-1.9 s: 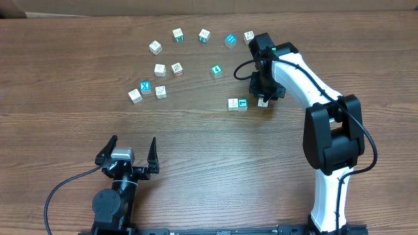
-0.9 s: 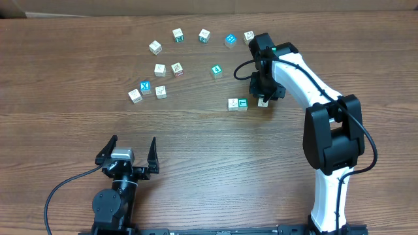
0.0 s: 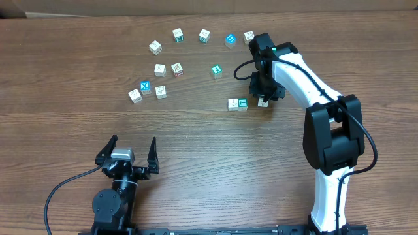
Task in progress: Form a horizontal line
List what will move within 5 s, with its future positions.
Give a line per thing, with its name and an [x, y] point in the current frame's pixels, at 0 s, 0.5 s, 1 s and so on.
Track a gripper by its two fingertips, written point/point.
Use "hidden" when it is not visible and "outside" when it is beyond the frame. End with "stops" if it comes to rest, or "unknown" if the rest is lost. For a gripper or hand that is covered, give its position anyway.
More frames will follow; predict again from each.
robot's right gripper: [261, 96]/[269, 97] [261, 96]/[269, 97] [261, 96]/[269, 97] [261, 95]/[269, 96] [259, 95]/[270, 96] [261, 89]/[272, 91] [281, 97]/[283, 98] [276, 99]/[276, 99] [269, 99]/[269, 99] [269, 99]/[270, 99] [273, 98]/[273, 98]

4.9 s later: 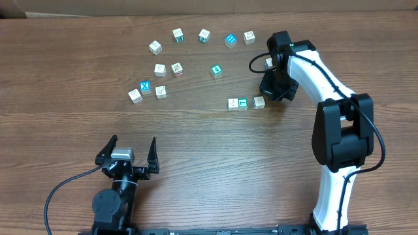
white letter block: [259, 102] [259, 103] [259, 103] [257, 103] [254, 103] [250, 103] [250, 103] [250, 103] [250, 103] hidden [250, 103]
robot's right gripper: [272, 98]/[273, 98] [273, 104]/[273, 104] [268, 103]/[268, 103] [266, 102]/[266, 102] [262, 102]/[263, 102] [259, 102]/[259, 102] [266, 102]/[268, 102] [271, 104]/[271, 104] [255, 72]/[260, 74] [185, 66]/[202, 66] [156, 85]/[175, 81]

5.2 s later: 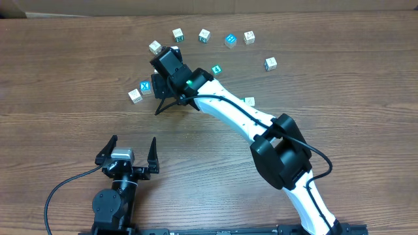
robot's right gripper: [157, 85]/[176, 82] [156, 90]/[175, 86] [158, 94]/[174, 91] [163, 91]/[178, 87] [162, 91]/[176, 85] [162, 91]/[174, 85] [160, 92]/[171, 88] [164, 90]/[173, 86] [165, 82]/[174, 77] [160, 82]/[175, 76] [161, 89]/[175, 82]

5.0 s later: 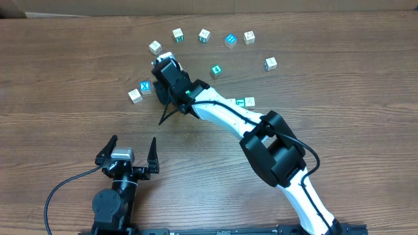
robot's right gripper: [161, 89]/[175, 82] [161, 90]/[176, 84] [164, 92]/[177, 86] [164, 90]/[174, 86] [168, 90]/[174, 88] [182, 70]/[188, 68] [239, 71]/[246, 70] [265, 81]/[272, 81] [267, 89]/[273, 90] stops

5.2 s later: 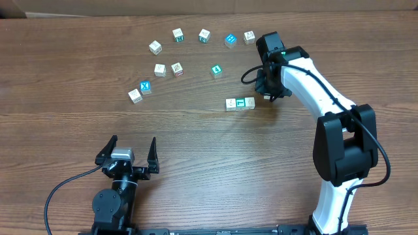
white block with red side: [268, 95] [268, 96] [267, 97] [266, 99] [265, 100] [266, 99] [266, 99] [264, 100] [262, 102] stops
robot's right gripper: [268, 91]/[274, 92] [268, 92]/[274, 93] [267, 91]/[273, 91] [266, 92]/[275, 93] [265, 92]/[275, 93] [268, 85]/[279, 87] [282, 90]/[282, 90] [272, 91]/[272, 91] [269, 94]/[271, 95] [276, 103]/[276, 103] [270, 107]/[270, 107]

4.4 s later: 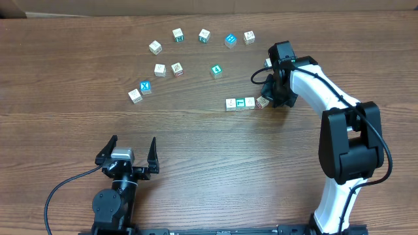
robot's right gripper: [275, 100]/[276, 100] [273, 107]/[273, 107] [267, 109]/[267, 109] [267, 110]/[267, 110] [277, 98]/[277, 99] [274, 95]/[274, 95] [271, 101]/[271, 101] [270, 103]/[270, 103] stops

